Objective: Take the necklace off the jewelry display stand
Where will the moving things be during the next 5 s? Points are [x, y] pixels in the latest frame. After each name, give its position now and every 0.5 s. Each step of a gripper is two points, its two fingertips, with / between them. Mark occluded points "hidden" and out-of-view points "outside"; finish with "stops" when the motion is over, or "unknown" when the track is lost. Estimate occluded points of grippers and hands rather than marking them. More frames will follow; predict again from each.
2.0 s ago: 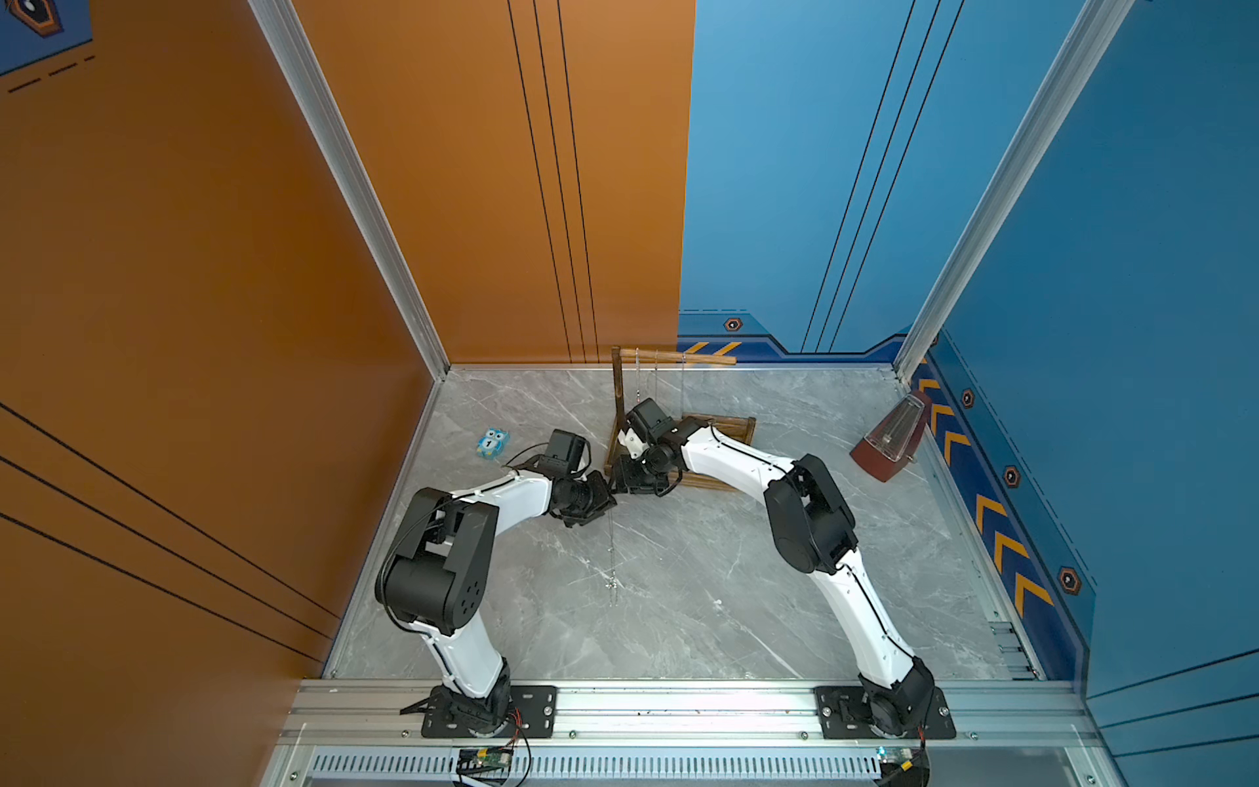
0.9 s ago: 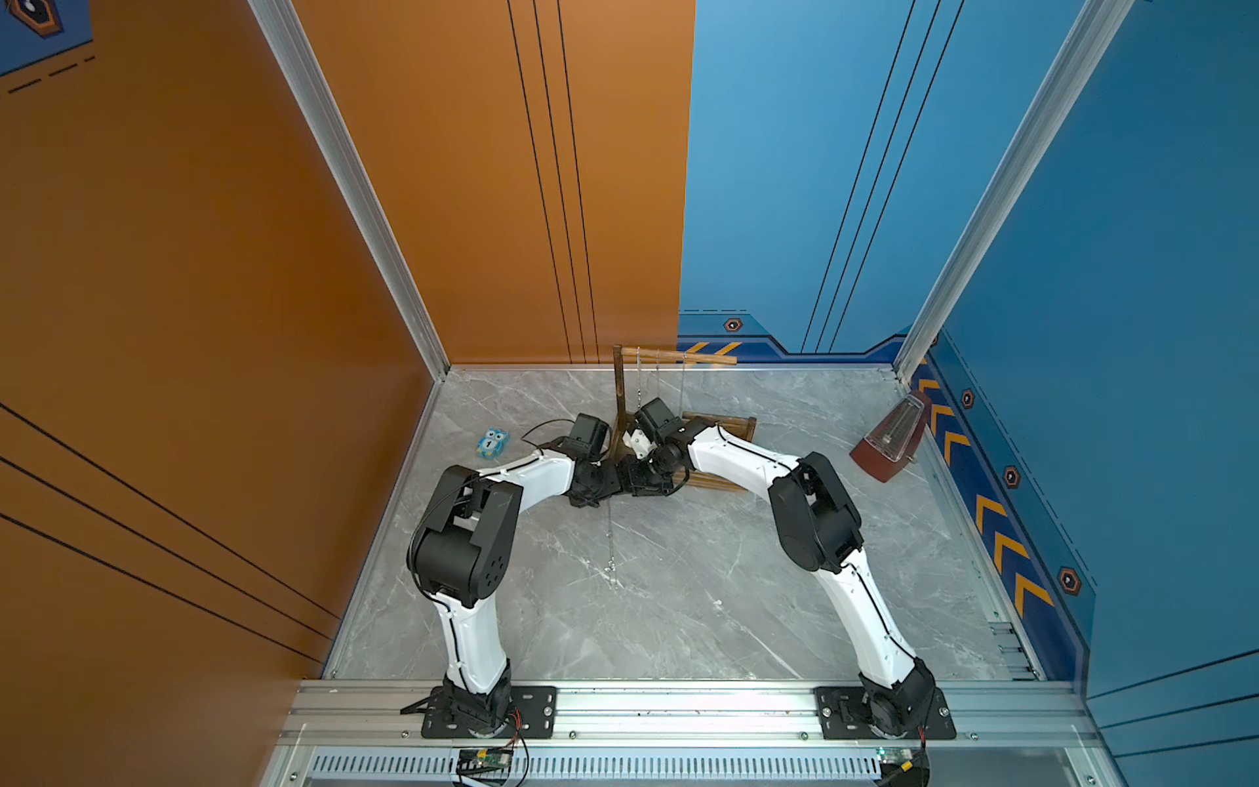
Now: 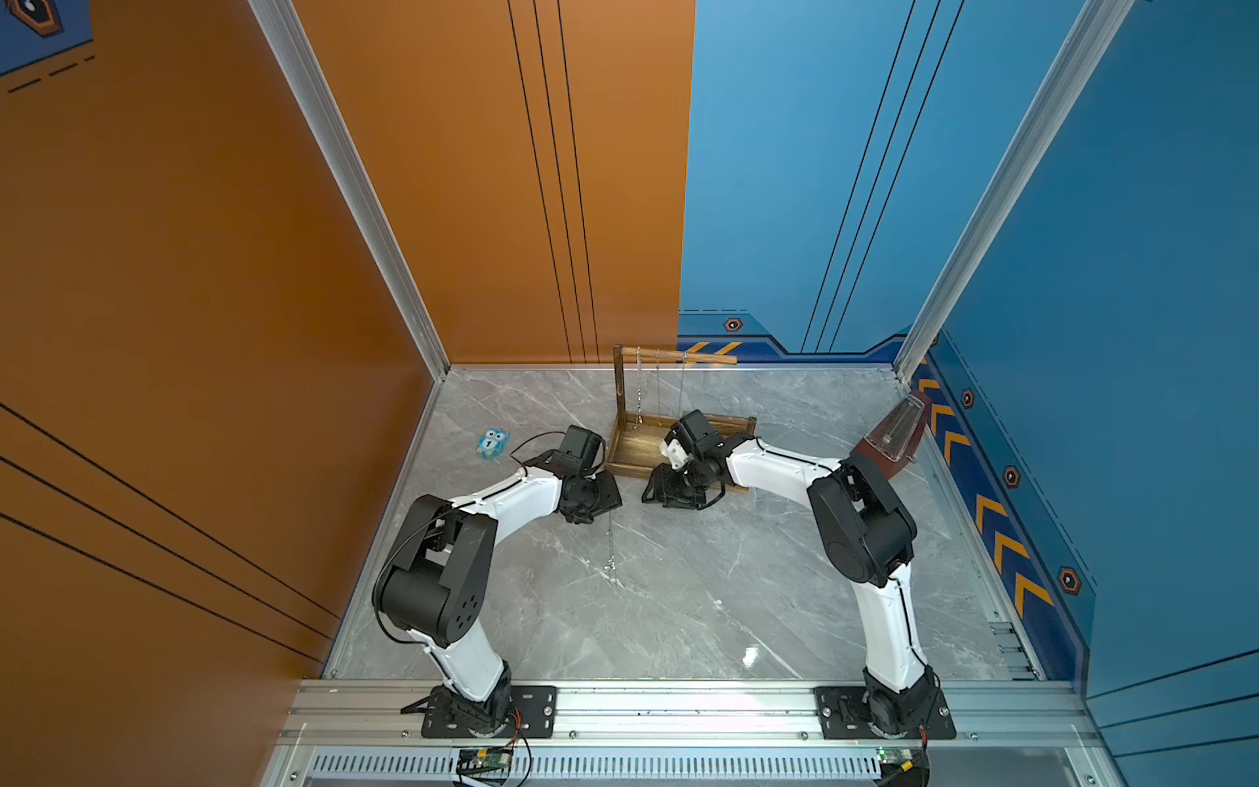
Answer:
robot's left gripper: [598, 510]/[621, 500] [608, 548]/[619, 544] [607, 553]/[617, 551] [613, 563]/[615, 563] [591, 589]/[604, 588] [591, 575]/[622, 570] [588, 520]/[633, 511] [584, 487]/[630, 486] [570, 492]/[619, 492] stops
robot's right gripper: [644, 499]/[663, 503] [669, 505]/[689, 509] [686, 502]/[706, 505] [714, 487]/[734, 492] [721, 484]/[740, 489] [729, 482]/[748, 488] [769, 471]/[786, 480] [748, 384]/[762, 393] [685, 341]/[704, 349] [676, 360]/[693, 368] [679, 360]/[692, 366]

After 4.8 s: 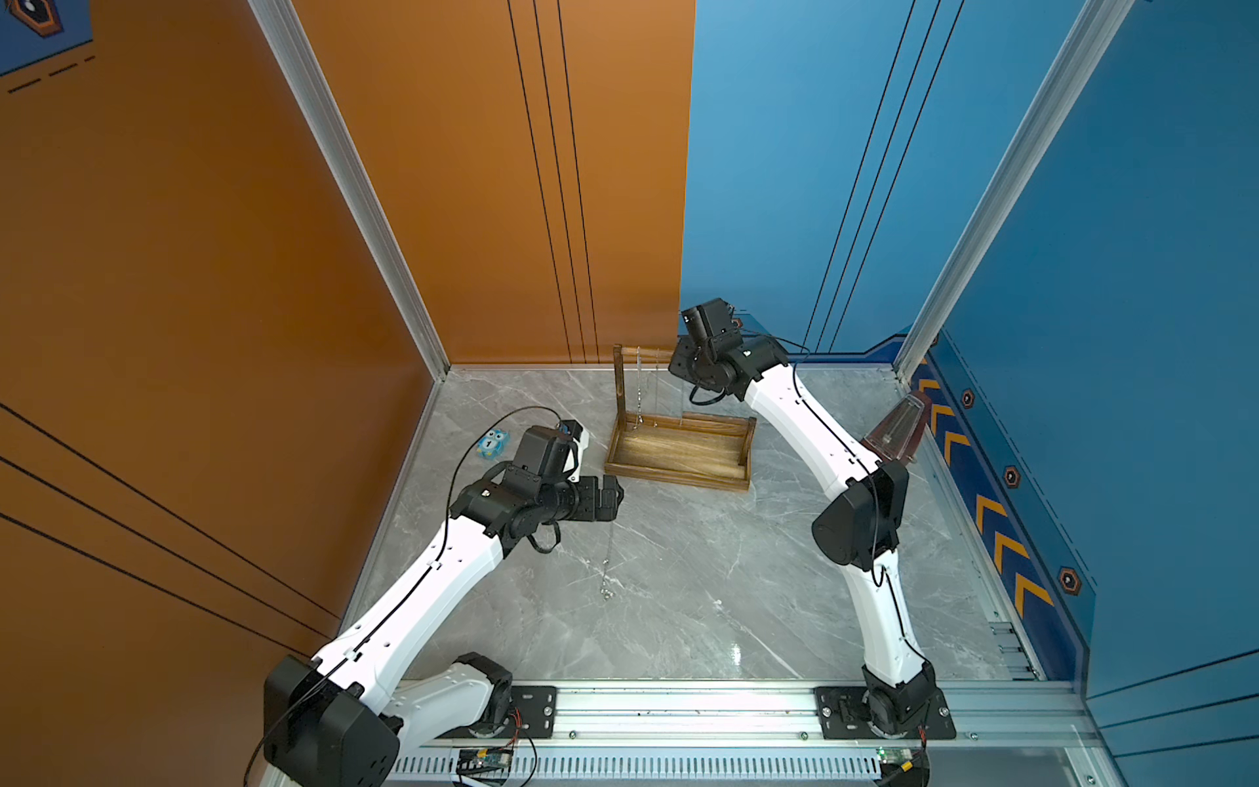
robot's right gripper: [678, 360]/[692, 367] [680, 358]/[688, 362] [685, 354]/[685, 354] [685, 354]/[686, 354] [700, 355]/[701, 355] [701, 349]/[709, 354] [679, 364]/[696, 369] [685, 362]/[696, 364] [689, 362]/[690, 362] [695, 368]/[696, 368] [718, 349]/[719, 349]

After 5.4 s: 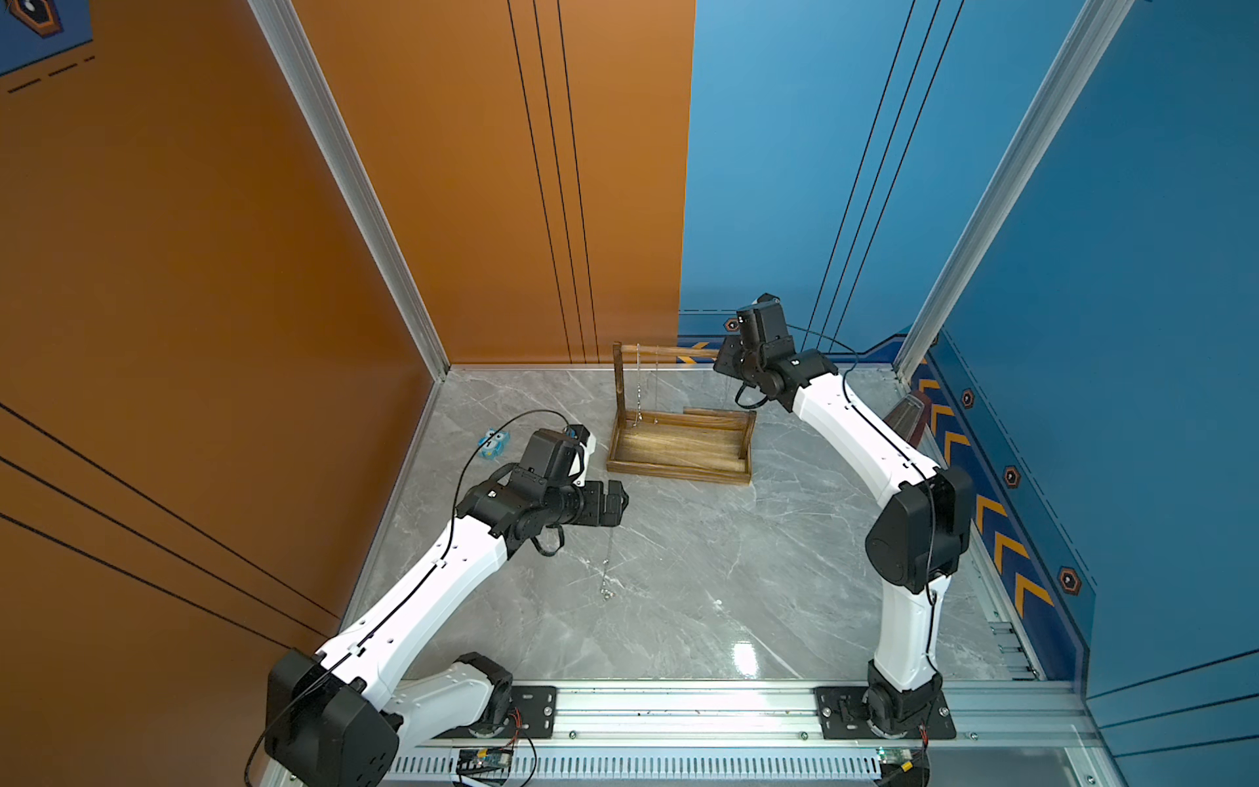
thin chain necklace: [712, 393] [734, 392] [759, 390] [781, 393] [795, 415] [779, 466] [771, 490] [771, 498] [774, 501] stops
robot's left gripper: [579, 498]/[627, 501] [579, 498]/[627, 501] [578, 497]/[626, 501] [574, 492]/[623, 498] [638, 503]/[677, 528] [700, 479]/[736, 506] [743, 475]/[768, 502] [758, 464]/[779, 491] [784, 484]/[800, 509] [788, 489]/[801, 508] [796, 508]/[802, 518]
robot's right gripper: [731, 353]/[732, 354] [752, 345]/[753, 346] [772, 335]/[773, 336] [793, 335]/[794, 335] [800, 370]/[800, 370] [784, 425]/[784, 425] [776, 449]/[777, 450] [776, 459]/[776, 459] [779, 462]/[780, 462] stops

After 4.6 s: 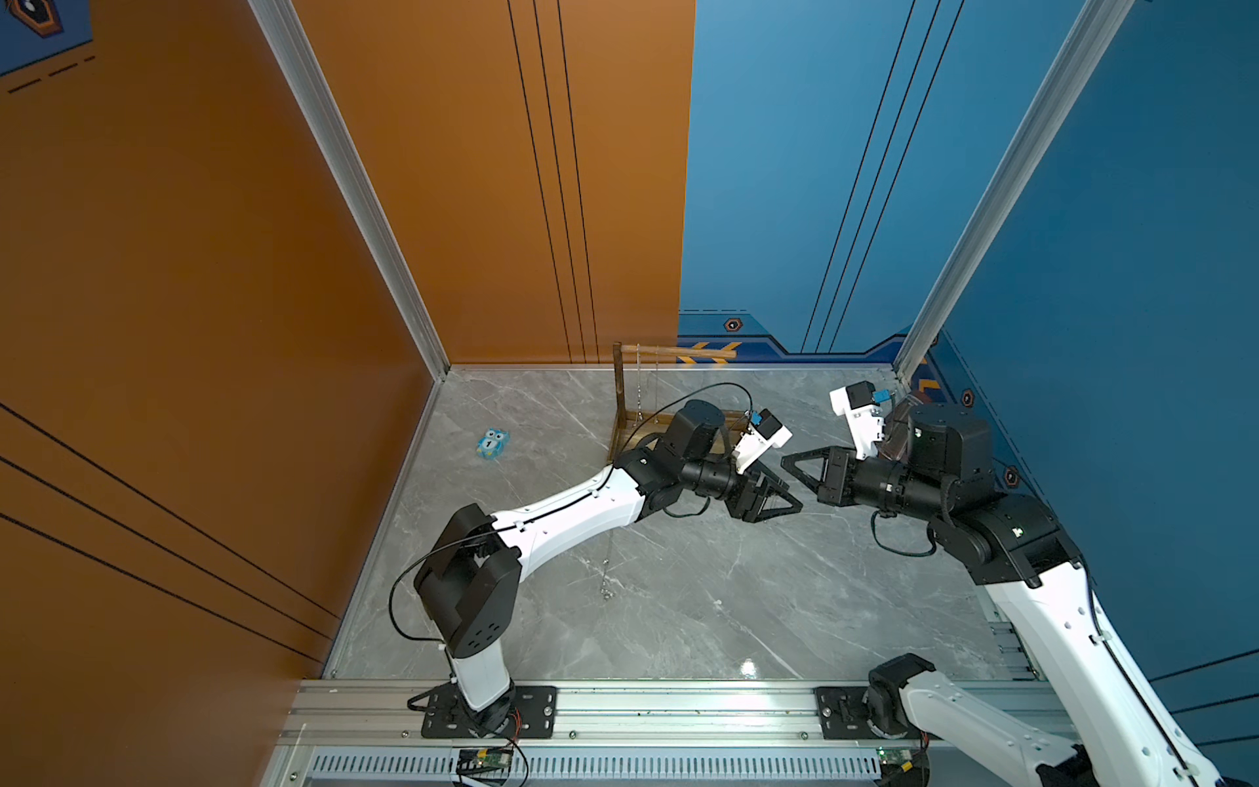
thin chain necklace: [777, 502] [783, 502] [781, 503] [776, 505] [750, 521] [704, 542] [668, 554] [654, 557] [651, 554] stops
robot's left gripper: [789, 491]/[801, 509] [795, 511]/[800, 519] [788, 520]/[791, 524] [781, 521]/[781, 522] [751, 533]/[751, 533] [699, 567]/[700, 568] [654, 586]/[655, 586] [645, 597]/[646, 597] stops
robot's right gripper: [783, 462]/[783, 462] [789, 459]/[789, 459] [792, 459]/[793, 459] [793, 462]/[793, 462] [767, 478]/[768, 478] [718, 494]/[718, 494] [677, 514]/[678, 514] [662, 515]/[663, 515] [656, 508]/[657, 508] stops

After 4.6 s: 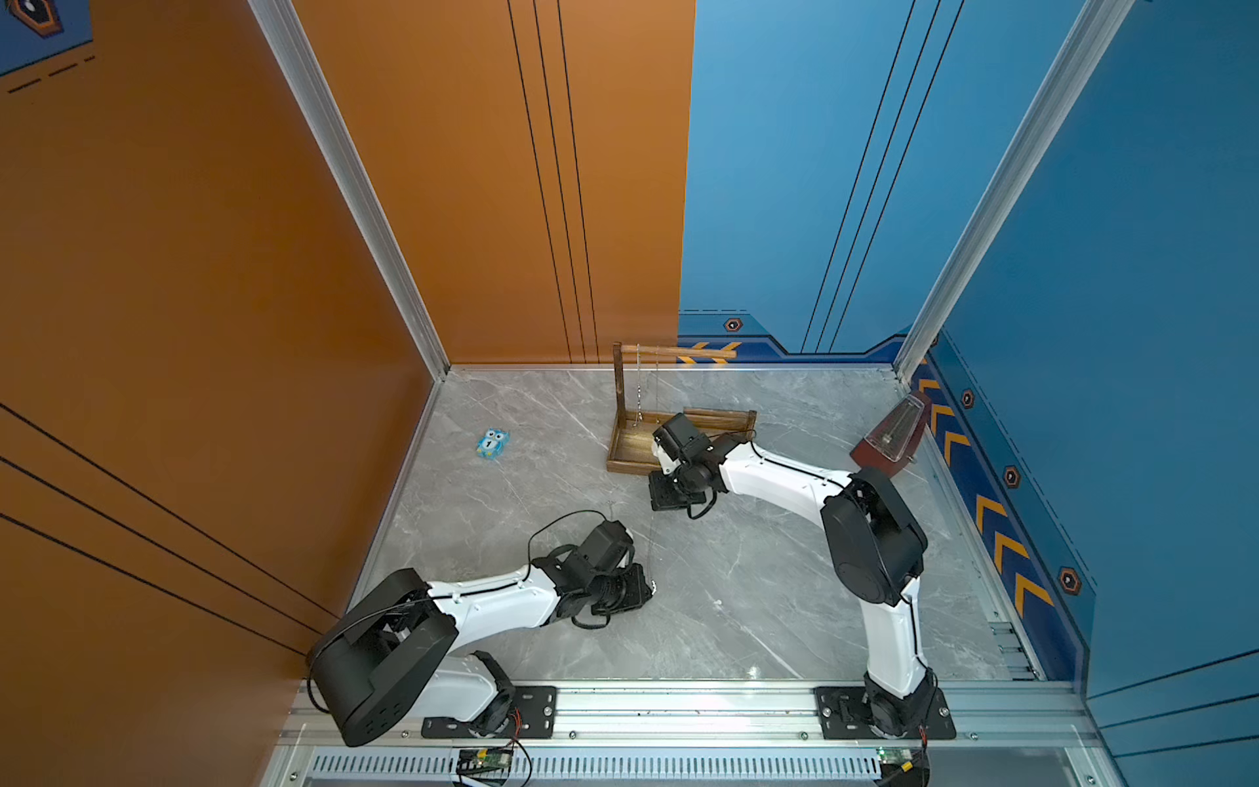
robot's left gripper: [646, 596]/[651, 595] [642, 599]/[647, 598] [636, 597]/[645, 595] [632, 596]/[643, 594] [646, 574]/[658, 572] [629, 562]/[667, 560] [604, 546]/[648, 541] [604, 517]/[649, 512] [600, 446]/[645, 437] [566, 453]/[609, 437] [561, 457]/[602, 437]
robot's right gripper: [655, 503]/[656, 502] [653, 503]/[654, 503] [649, 497]/[650, 497] [656, 491]/[660, 491] [652, 490]/[665, 489] [655, 471]/[676, 470] [732, 456]/[768, 460] [803, 482]/[839, 492] [767, 464]/[802, 465] [699, 399]/[735, 399] [680, 368]/[710, 374]

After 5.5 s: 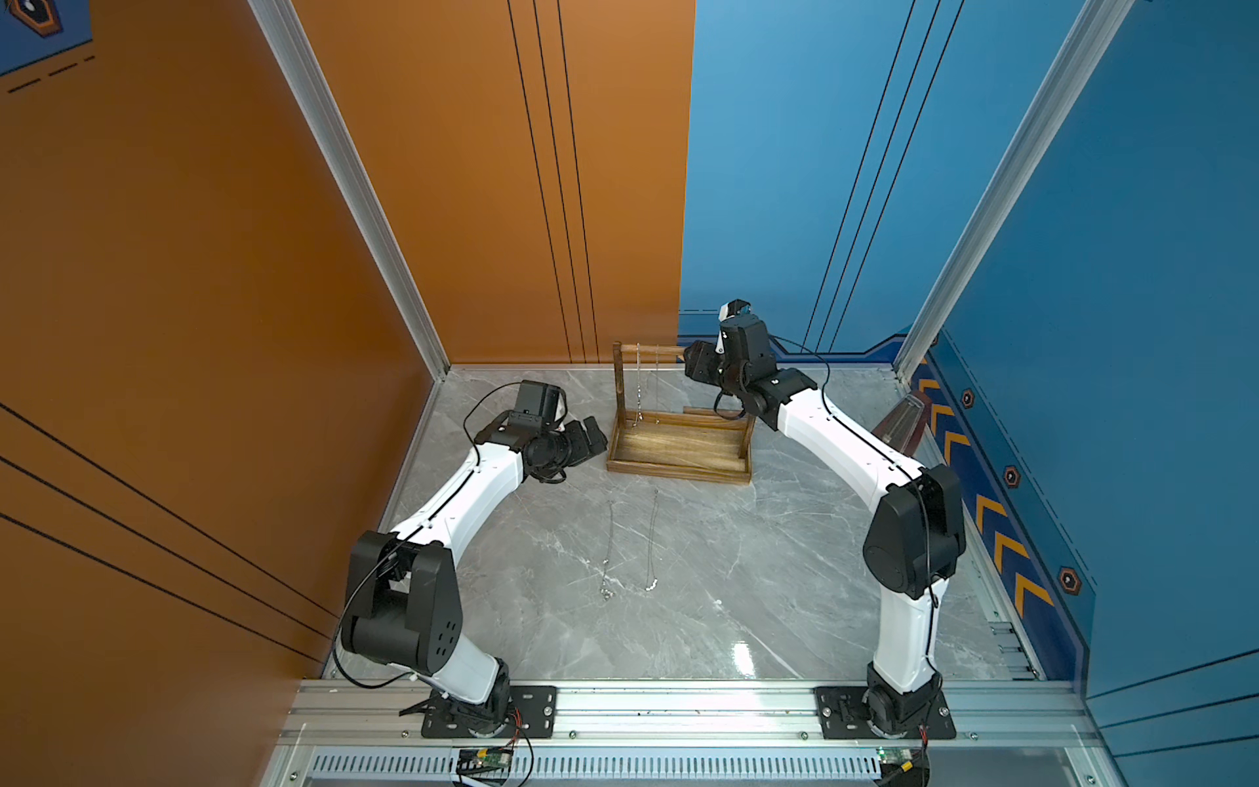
robot's right gripper: [686, 351]/[710, 358] [666, 351]/[687, 356] [642, 366]/[664, 369] [649, 361]/[665, 364] [649, 363]/[661, 366] [654, 360]/[660, 361] [656, 356]/[658, 357] [659, 357]/[661, 357] [664, 350]/[666, 350] [678, 341]/[679, 342] [690, 340]/[692, 341]

